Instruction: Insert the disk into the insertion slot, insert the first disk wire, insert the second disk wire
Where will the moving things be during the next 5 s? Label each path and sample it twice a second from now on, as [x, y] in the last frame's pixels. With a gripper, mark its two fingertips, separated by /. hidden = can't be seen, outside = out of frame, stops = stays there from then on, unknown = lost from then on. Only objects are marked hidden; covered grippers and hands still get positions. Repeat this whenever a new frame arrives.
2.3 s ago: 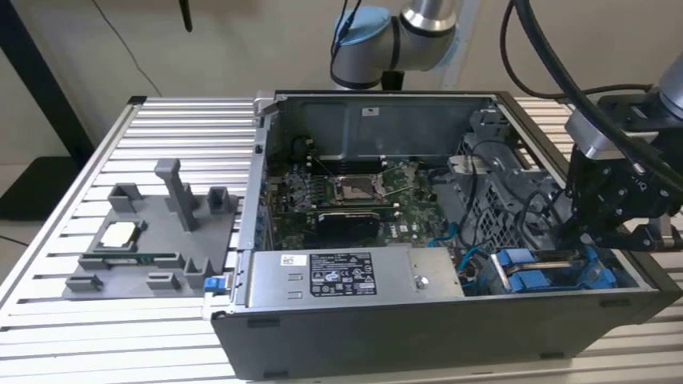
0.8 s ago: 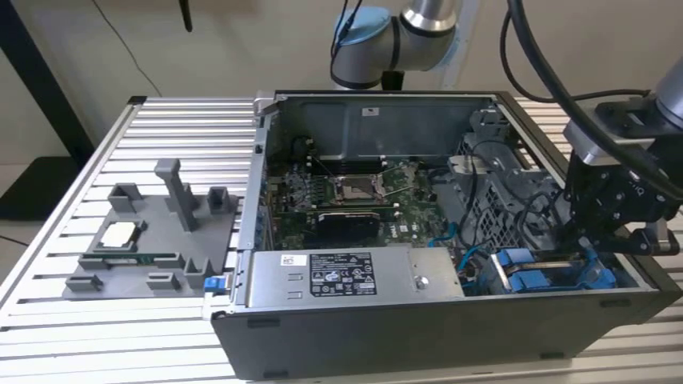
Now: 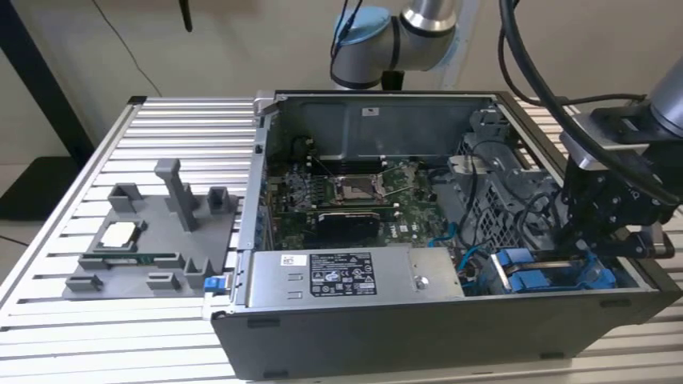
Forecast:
gripper: [564, 244]/[568, 251] [563, 244]/[568, 252] [563, 239]/[571, 252] [569, 231]/[577, 244] [574, 224]/[582, 237] [578, 218]/[586, 231] [576, 213]/[584, 226] [573, 206]/[581, 219] [565, 197]/[573, 209] [565, 193]/[573, 205] [569, 192]/[577, 204]

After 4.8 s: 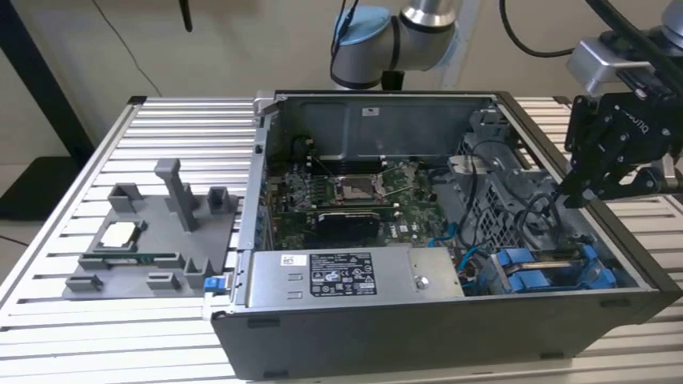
gripper: [567, 192]/[575, 204] [573, 192]/[581, 204] [578, 192]/[586, 204] [581, 192]/[589, 203] [581, 192]/[589, 203] [583, 195]/[587, 200] [583, 195]/[587, 200] [584, 196]/[587, 200] [583, 196]/[586, 200] [580, 194]/[582, 198] [572, 194]/[575, 198]

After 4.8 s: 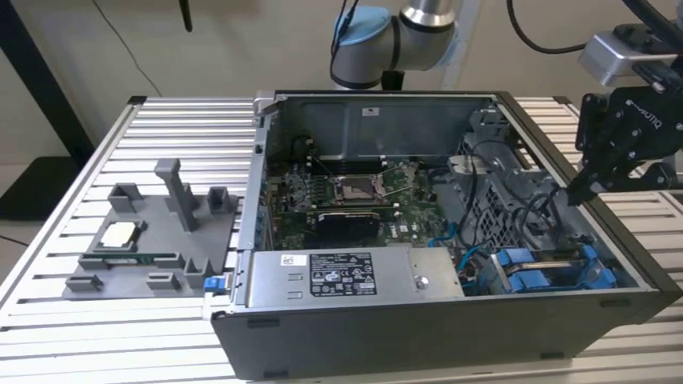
gripper: [577, 194]/[579, 198] [564, 194]/[566, 198] [555, 194]/[558, 198] [550, 195]/[552, 200] [551, 202]/[553, 206] [550, 208]/[552, 212] [549, 212]/[551, 216] [551, 223]/[553, 227] [551, 225]/[553, 229] [550, 225]/[552, 229] [549, 231]/[551, 236]

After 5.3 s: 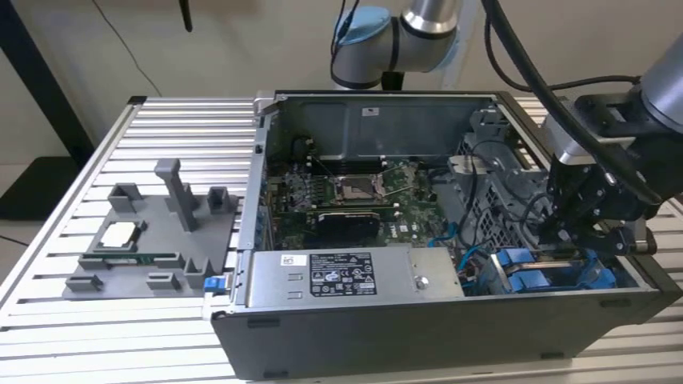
gripper: [548, 234]/[551, 239] [550, 236]/[552, 240] [552, 237]/[554, 242] [553, 238]/[556, 243] [554, 239]/[556, 244] [554, 240]/[556, 245] [554, 241]/[556, 245] [553, 241]/[556, 246] [553, 244]/[555, 248] [553, 245]/[555, 250] [551, 241]/[557, 254]

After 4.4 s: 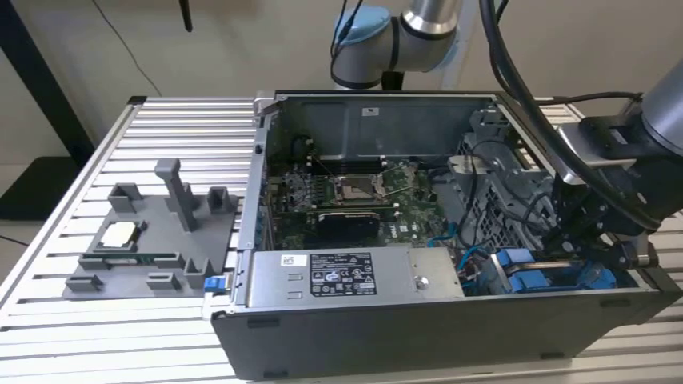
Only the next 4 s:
gripper: [553, 245]/[555, 250] [551, 243]/[556, 253] [553, 233]/[562, 250] [557, 228]/[565, 245] [558, 226]/[567, 243] [559, 228]/[568, 245] [558, 225]/[566, 242] [561, 224]/[570, 241] [567, 222]/[577, 239]

